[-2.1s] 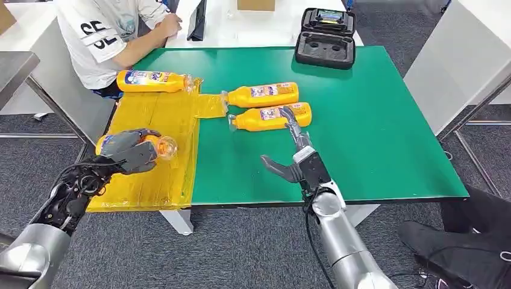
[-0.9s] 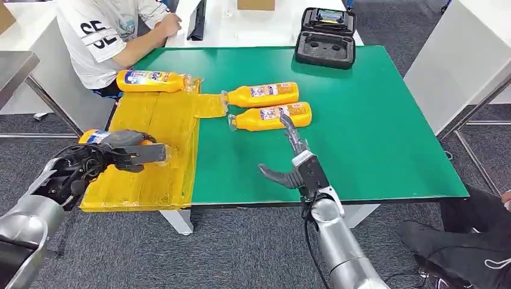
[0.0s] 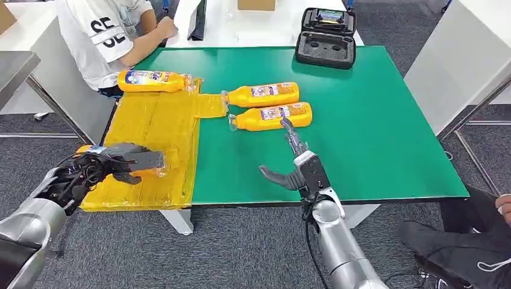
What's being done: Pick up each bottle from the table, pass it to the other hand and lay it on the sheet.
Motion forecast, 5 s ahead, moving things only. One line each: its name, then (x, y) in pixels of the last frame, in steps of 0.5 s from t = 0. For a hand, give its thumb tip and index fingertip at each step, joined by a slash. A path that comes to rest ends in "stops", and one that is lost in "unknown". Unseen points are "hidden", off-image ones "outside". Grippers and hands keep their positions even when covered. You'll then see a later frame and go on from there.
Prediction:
orange detergent bottle: (120, 160) (117, 164) (114, 168) stops
orange detergent bottle: (271, 117) (271, 117) (271, 117) (271, 117) (271, 117) (271, 117) (271, 117) (271, 117) (272, 119) (271, 154) (273, 171)
left robot hand: (140, 180)/(150, 152) (140, 184)/(149, 154) (140, 188)/(152, 153) (139, 190)/(152, 152) (150, 184)/(155, 147) (152, 166)/(154, 133) (121, 136)/(129, 97) (130, 153)/(121, 120) (143, 170)/(115, 141) (155, 174)/(119, 149) (162, 177)/(124, 152)
right robot hand: (260, 167)/(283, 119) (259, 163)/(281, 113) (257, 163)/(279, 116) (257, 164)/(279, 120) (261, 165)/(283, 125) (260, 170)/(281, 130) (260, 173)/(284, 130) (266, 178)/(302, 135) (269, 182)/(316, 140) (267, 188)/(312, 146) (265, 191)/(309, 149)
human hand on the left: (169, 19)/(177, 29) (172, 18)/(180, 26) (172, 17)/(180, 24) (172, 17)/(180, 24) (172, 17)/(180, 24) (172, 17)/(180, 24) (128, 30)/(133, 38) (181, 72)/(185, 82) (234, 112)/(234, 125) (240, 155)/(235, 167) (215, 145)/(216, 154)
human hand on the right: outside outside outside outside outside outside outside outside (173, 59)/(185, 64) (180, 66)/(192, 75) (180, 68)/(192, 78)
second person's hand: (497, 201)/(499, 209) (492, 202)/(495, 209) (489, 202)/(497, 209) (497, 196)/(505, 205) (505, 191)/(509, 198) outside outside outside outside outside outside

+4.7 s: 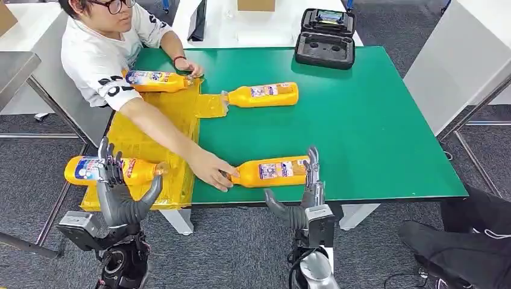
orange detergent bottle: (114, 171) (114, 171) (125, 157) (134, 135) (144, 112) (150, 98) stops
orange detergent bottle: (262, 95) (262, 95) (262, 95) (262, 95) (262, 95) (263, 100) (267, 114) (263, 125) (260, 129) stops
left robot hand: (159, 176)/(121, 152) (164, 177)/(127, 152) (168, 180)/(128, 152) (171, 173)/(131, 139) (175, 165)/(135, 127) (178, 161)/(137, 119) (178, 159)/(140, 117) (181, 158)/(143, 117) (185, 159)/(148, 118) stops
right robot hand: (267, 191)/(311, 148) (264, 192)/(307, 150) (258, 194)/(295, 150) (271, 182)/(296, 139) (285, 170)/(297, 127) (294, 165)/(295, 124) (295, 172)/(288, 134) (294, 183)/(284, 146) (295, 192)/(285, 155) (298, 190)/(292, 158) (298, 190)/(294, 158)
human hand on the left: (238, 172)/(232, 184) (200, 127)/(204, 133) (114, 141)/(108, 165) (159, 124)/(154, 143) (203, 107)/(201, 122) (231, 101)/(230, 114) (233, 112)/(236, 127) (229, 110)/(232, 124) (210, 44)/(218, 52) (154, 31)/(159, 39) (156, 27)/(162, 35)
human hand on the right: (180, 68)/(192, 77) (180, 69)/(192, 78) (179, 67)/(193, 73) (169, 59)/(183, 66) (159, 50)/(172, 59) (153, 46)/(166, 54) (151, 46)/(165, 54) (151, 46)/(165, 54) (157, 38)/(168, 45) (159, 30)/(166, 37) (178, 9)/(190, 13)

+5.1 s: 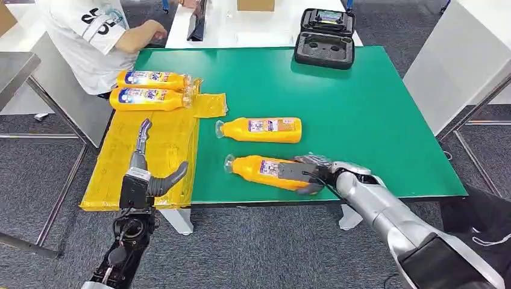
orange detergent bottle: (274, 172) (254, 168) (233, 164) (217, 162) (214, 163) (217, 164) (214, 168) (210, 172) (207, 176) stops
left robot hand: (186, 163)/(149, 121) (184, 169)/(158, 131) (183, 176)/(166, 141) (182, 182)/(174, 150) (188, 188)/(177, 156) (192, 209)/(190, 165) (195, 204)/(195, 158) (199, 198)/(200, 150) (203, 192)/(204, 143) (208, 192)/(217, 152) (210, 190)/(218, 155)
right robot hand: (298, 191)/(294, 158) (278, 192)/(277, 156) (258, 193)/(260, 154) (242, 194)/(246, 152) (239, 196)/(242, 153) (243, 197)/(244, 155) (239, 200)/(241, 159) (235, 203)/(238, 163) (231, 206)/(235, 168) (234, 210)/(235, 170) (234, 208)/(234, 166)

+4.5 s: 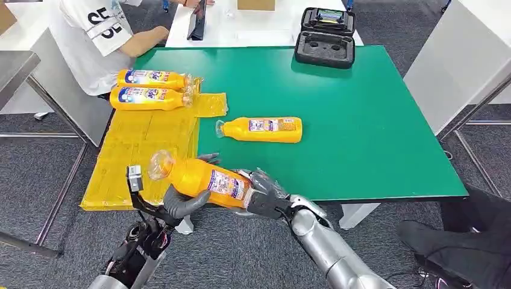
orange detergent bottle: (205, 180) (205, 179) (206, 177) (200, 168) (175, 141) (146, 125) (139, 128) (131, 132) (127, 134) (129, 139) (131, 150)
left robot hand: (209, 192)/(218, 154) (210, 190)/(218, 155) (211, 188)/(217, 156) (206, 176)/(210, 149) (184, 145)/(185, 126) (162, 132)/(164, 120) (152, 141)/(157, 121) (141, 149)/(149, 122) (136, 153)/(145, 121) (139, 157)/(149, 125) (144, 166)/(152, 136)
right robot hand: (234, 210)/(235, 170) (234, 208)/(234, 165) (233, 205)/(234, 161) (237, 198)/(235, 156) (250, 181)/(240, 150) (258, 177)/(248, 147) (269, 173)/(258, 143) (279, 170)/(268, 139) (285, 168)/(273, 136) stops
human hand on the left: (162, 28)/(168, 34) (160, 21)/(166, 27) (158, 14)/(164, 21) (162, 7)/(168, 13) (178, 1)/(184, 6) (181, 0)/(188, 3) (181, 0)/(188, 3) (181, 0)/(188, 3) (181, 0)/(188, 3) (181, 0)/(188, 3) outside
second person's hand: outside outside outside outside outside outside outside outside outside (493, 193)/(498, 201) (482, 196)/(488, 205)

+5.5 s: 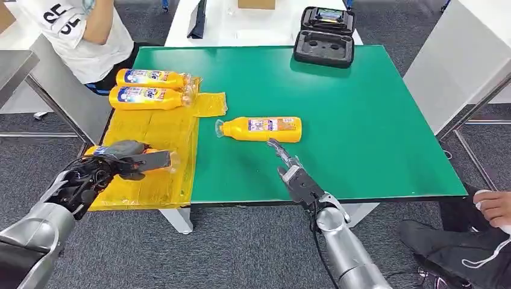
orange detergent bottle: (129, 160) (125, 163) (123, 166) (121, 168) (121, 168) (121, 168) (120, 170) (121, 168) (121, 168) (123, 158) (137, 123)
orange detergent bottle: (260, 129) (260, 129) (260, 129) (260, 129) (260, 129) (260, 129) (260, 129) (253, 164) (254, 168) stops
left robot hand: (144, 176)/(150, 147) (141, 179)/(146, 149) (138, 184)/(147, 150) (135, 188)/(148, 150) (137, 176)/(147, 144) (138, 164)/(146, 138) (159, 125)/(138, 80) (168, 141)/(131, 94) (170, 144)/(134, 99) (177, 148)/(148, 104) (178, 147)/(149, 102)
right robot hand: (279, 169)/(268, 141) (278, 169)/(267, 141) (278, 169)/(268, 142) (278, 169)/(268, 144) (279, 170)/(269, 145) (279, 171)/(271, 146) (275, 160)/(272, 136) (266, 148)/(279, 111) (275, 160)/(283, 120) (265, 183)/(263, 142) (264, 185)/(261, 146)
human hand on the left: outside (97, 2)/(105, 2) (94, 1)/(102, 2) (90, 1)/(99, 2) (96, 3)/(104, 8) (102, 5)/(109, 13) (214, 112)/(210, 128) (217, 165)/(214, 176) (203, 160)/(199, 169) (120, 146)/(109, 171) (132, 102)/(126, 124)
human hand on the right: outside (100, 4)/(93, 11) (99, 3)/(91, 10) (97, 2)/(89, 8) (103, 4)/(97, 11) (109, 6)/(106, 14) (131, 18)/(138, 18) (145, 26)/(157, 23) (147, 26)/(160, 22) (139, 17)/(151, 14) (130, 10)/(139, 6)
second person's hand: (474, 197)/(481, 207) (469, 202)/(477, 210) (477, 195)/(486, 204) (486, 188)/(496, 198) (496, 180)/(501, 193) (505, 172)/(507, 188) outside outside outside outside outside

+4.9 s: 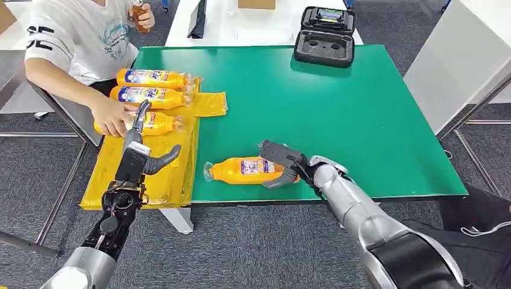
orange detergent bottle: (254, 170) (254, 171) (255, 172) (255, 172) (255, 172) (255, 172) (255, 172) (254, 173) (253, 174) (242, 151) (242, 126)
left robot hand: (178, 147)/(149, 102) (178, 148)/(149, 104) (178, 148)/(149, 106) (178, 146)/(150, 103) (179, 145)/(151, 102) (181, 146)/(152, 102) (183, 146)/(154, 102) (183, 147)/(155, 104) (183, 150)/(155, 107) (177, 151)/(149, 110) (161, 156)/(138, 129)
right robot hand: (263, 185)/(260, 145) (268, 185)/(263, 147) (273, 185)/(265, 148) (279, 184)/(269, 148) (282, 185)/(272, 149) (285, 189)/(277, 152) (287, 193)/(279, 156) (286, 192)/(279, 156) (284, 190)/(279, 157) (272, 173)/(271, 139) (270, 159)/(275, 123)
human hand on the left: (134, 109)/(127, 133) (118, 53)/(119, 65) (104, 1)/(112, 2) outside outside (104, 6)/(112, 9) (115, 32)/(122, 40) (123, 51)/(127, 60) (127, 48)/(131, 56) (125, 47)/(130, 54) (107, 10)/(113, 16)
human hand on the right: (132, 10)/(141, 6) (118, 7)/(126, 5) (104, 4)/(111, 4) (100, 3)/(107, 2) (99, 2)/(106, 2) (104, 2)/(109, 1) (105, 2)/(111, 0) outside outside outside outside
second person's hand: outside outside (509, 203)/(507, 212) (507, 202)/(504, 212) (507, 202)/(503, 212) (506, 201)/(501, 213) (506, 194)/(498, 213) (505, 187)/(497, 212) (505, 187)/(497, 212) (509, 208)/(506, 218) outside

